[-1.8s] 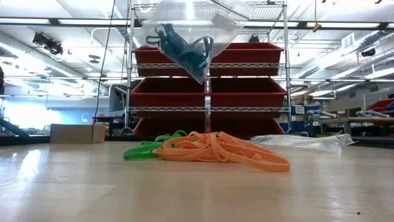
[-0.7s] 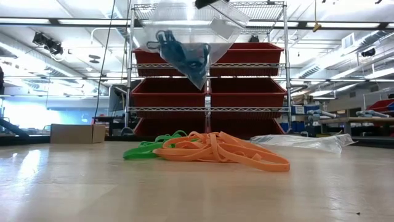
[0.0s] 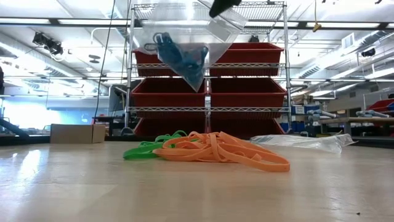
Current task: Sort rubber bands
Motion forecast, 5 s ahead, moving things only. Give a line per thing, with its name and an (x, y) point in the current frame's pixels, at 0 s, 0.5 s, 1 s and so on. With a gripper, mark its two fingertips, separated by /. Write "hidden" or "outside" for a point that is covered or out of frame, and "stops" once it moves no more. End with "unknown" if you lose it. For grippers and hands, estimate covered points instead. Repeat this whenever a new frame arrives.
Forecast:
clear zip bag of blue rubber bands: (190, 34) (188, 35) (185, 38) (183, 47) (183, 69) (181, 96) (180, 123) (177, 136) stops
robot's left gripper: outside outside outside outside (182, 39)/(182, 39) (181, 73)/(181, 73) (165, 110)/(166, 109) (156, 118)/(161, 117) (171, 101)/(174, 96) (195, 53)/(192, 41) (190, 66)/(187, 48)
robot's right gripper: (212, 16)/(212, 16) (226, 25)/(226, 25) (240, 32)/(240, 33) (259, 33)/(256, 35) (279, 35)/(274, 36) (312, 54)/(307, 55) (300, 54)/(298, 54) (297, 51)/(295, 52) (302, 59)/(300, 58) (302, 109)/(302, 106) (274, 91)/(272, 94)

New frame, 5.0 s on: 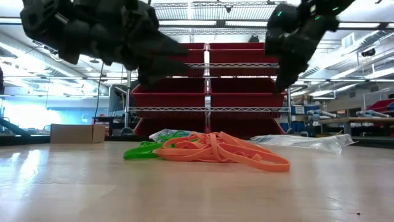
clear zip bag with white print: (303, 143) (303, 143) (307, 143) (326, 144) (331, 144) (343, 145) (347, 145) (324, 133) (289, 116) (291, 128) (306, 144)
robot's left gripper: (190, 66)/(187, 48) (192, 74)/(189, 57) (193, 72)/(188, 54) (193, 71)/(188, 53) (193, 71)/(188, 54) (192, 72)/(188, 55) (192, 72)/(188, 55) (204, 56)/(201, 40) (222, 49)/(225, 42) (220, 62)/(225, 47) (240, 92)/(239, 74)
robot's right gripper: (274, 91)/(272, 94) (271, 121)/(267, 124) (276, 135)/(272, 138) (286, 136)/(285, 137) (282, 128)/(276, 132) (304, 132)/(291, 141) (312, 146)/(310, 146) (291, 113)/(291, 113) (275, 76)/(275, 76) (269, 61)/(269, 61) (271, 90)/(264, 95)

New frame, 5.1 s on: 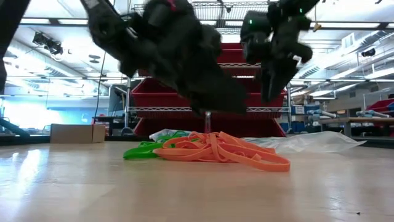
clear zip bag with white print: (306, 144) (306, 144) (306, 144) (311, 142) (317, 141) (324, 139) (328, 139) (298, 124) (266, 93) (231, 57) (227, 46)
robot's left gripper: (248, 106)/(248, 92) (264, 136)/(266, 133) (265, 138)/(265, 137) (264, 139)/(264, 139) (260, 145)/(260, 144) (259, 144)/(260, 144) (259, 144)/(259, 144) (257, 97)/(260, 94) (231, 8)/(228, 4) outside (211, 10)/(203, 11)
robot's right gripper: (271, 100)/(263, 104) (271, 123)/(266, 127) (273, 131)/(268, 135) (276, 146)/(271, 149) (279, 138)/(273, 141) (292, 134)/(284, 140) (291, 140)/(290, 140) (283, 112)/(283, 112) (265, 50)/(265, 50) (238, 30)/(238, 30) (228, 22)/(228, 22)

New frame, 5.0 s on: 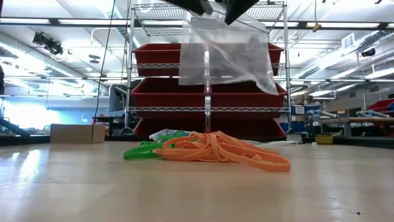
clear zip bag with white print: (227, 46) (220, 46) (209, 43) (197, 39) (190, 38) (191, 39) (199, 41) (211, 31) (217, 30) (214, 37) (230, 58)
robot's left gripper: (211, 10)/(203, 11) (211, 17)/(205, 19) (202, 26)/(201, 26) (192, 7)/(192, 7) (179, 2)/(179, 2) (185, 3)/(185, 3) (196, 1)/(196, 1) outside outside outside (163, 2)/outside
robot's right gripper: (228, 22)/(228, 22) (223, 23)/(223, 23) (229, 21)/(228, 21) (249, 27)/(237, 27) (234, 16)/(228, 15) (228, 14)/(228, 14) (233, 13)/(233, 13) outside outside outside (237, 26)/(237, 26)

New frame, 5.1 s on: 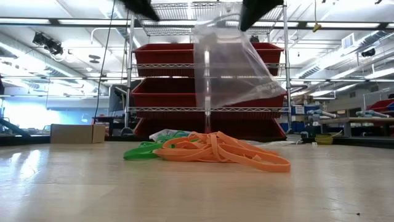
clear zip bag with white print: (233, 62) (240, 68) (241, 71) (248, 61) (248, 58) (252, 69) (240, 65) (232, 60) (235, 64) (238, 68) (238, 68)
green rubber band: (175, 138) (175, 138) (175, 138) (175, 138) (188, 119) (197, 51) (206, 1) (225, 18) (225, 54) (225, 89) (225, 95)
robot's left gripper: (159, 20)/(141, 8) (166, 95)/(160, 93) (185, 130)/(186, 132) (187, 148)/(187, 150) (191, 104)/(191, 104) (196, 36)/(196, 36) outside (227, 15)/(227, 15) (223, 14)/(223, 16) outside (155, 77)/(150, 74)
robot's right gripper: (242, 30)/(242, 30) (252, 37)/(252, 37) (252, 40)/(252, 40) (260, 32)/(260, 32) (262, 28)/(262, 28) (264, 36)/(264, 36) (253, 35)/(253, 35) (245, 32)/(245, 32) (245, 34)/(245, 34) (249, 39)/(249, 39) (250, 39)/(250, 39)

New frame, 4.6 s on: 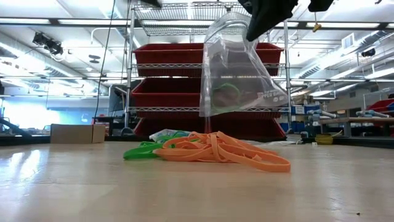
clear zip bag with white print: (239, 69) (238, 68) (237, 66) (236, 66) (236, 66) (236, 66) (236, 66) (235, 64) (234, 63) stops
green rubber band: (225, 96) (224, 95) (223, 94) (223, 94) (223, 94) (223, 94) (223, 94) (221, 93) (219, 92) stops
green rubber band: (155, 146) (155, 146) (155, 146) (157, 145) (161, 142) (157, 120) (150, 98) hidden hidden hidden (220, 96)
robot's left gripper: (162, 6)/(158, 1) (153, 96)/(150, 97) (136, 147)/(135, 152) (143, 151)/(141, 150) (153, 146)/(154, 146) (156, 95)/(156, 95) (152, 88)/(152, 88) outside outside outside (209, 8)/(209, 3)
robot's right gripper: (249, 39)/(249, 39) (250, 39)/(250, 39) (247, 37)/(247, 37) (247, 36)/(247, 36) (247, 36)/(247, 36) (246, 36)/(246, 36) (246, 36)/(246, 36) (245, 35)/(245, 35) (242, 33)/(242, 33) stops

